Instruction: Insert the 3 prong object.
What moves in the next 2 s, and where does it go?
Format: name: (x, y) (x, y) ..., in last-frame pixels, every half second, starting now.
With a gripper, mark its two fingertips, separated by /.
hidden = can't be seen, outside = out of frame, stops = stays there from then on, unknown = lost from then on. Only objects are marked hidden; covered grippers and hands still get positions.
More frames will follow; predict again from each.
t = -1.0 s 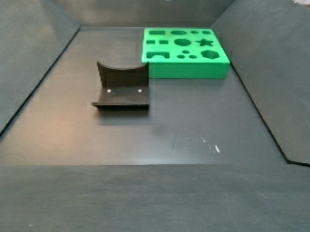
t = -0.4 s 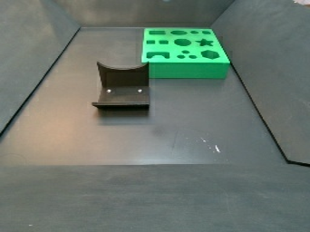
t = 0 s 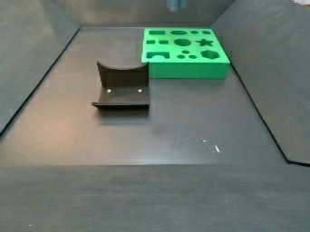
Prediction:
blue three-prong object: (176, 0) (193, 5) (201, 21) (197, 25) (191, 24)
robot gripper: outside outside (187, 4)/(217, 6) (184, 5)/(211, 8) (181, 6)/(204, 11)

